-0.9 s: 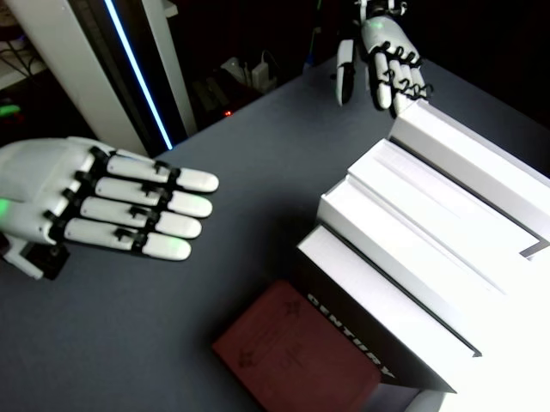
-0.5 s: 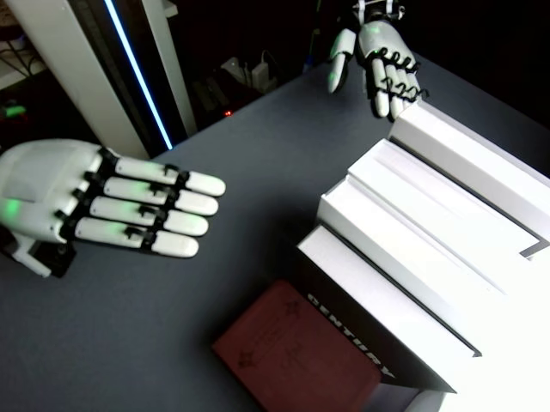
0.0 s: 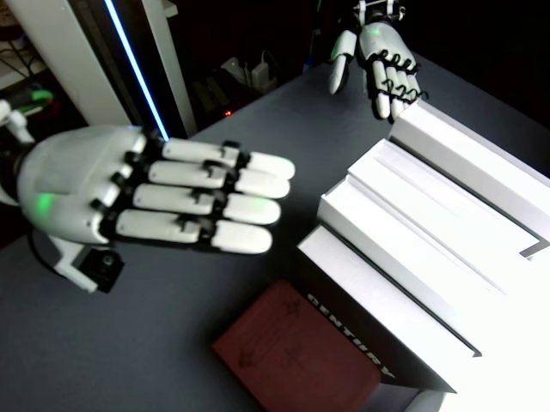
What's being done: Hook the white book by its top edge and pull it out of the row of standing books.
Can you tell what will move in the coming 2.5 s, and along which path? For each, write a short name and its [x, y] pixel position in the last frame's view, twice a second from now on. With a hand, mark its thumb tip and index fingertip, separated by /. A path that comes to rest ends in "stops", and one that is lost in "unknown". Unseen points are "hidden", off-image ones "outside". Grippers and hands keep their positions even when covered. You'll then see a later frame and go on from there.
white book with dark band: [391, 276] [391, 276] [385, 268] [353, 228] [332, 227] [323, 238]
left robot hand: [194, 163]/[292, 169] [252, 178]/[352, 190] [258, 173]/[347, 189] [223, 119]/[286, 138] [196, 116]/[245, 143] [181, 127]/[227, 159]
right robot hand: [333, 92]/[383, 117] [334, 94]/[384, 119] [336, 94]/[386, 119] [342, 89]/[394, 111] [346, 88]/[400, 107] [347, 87]/[403, 104]

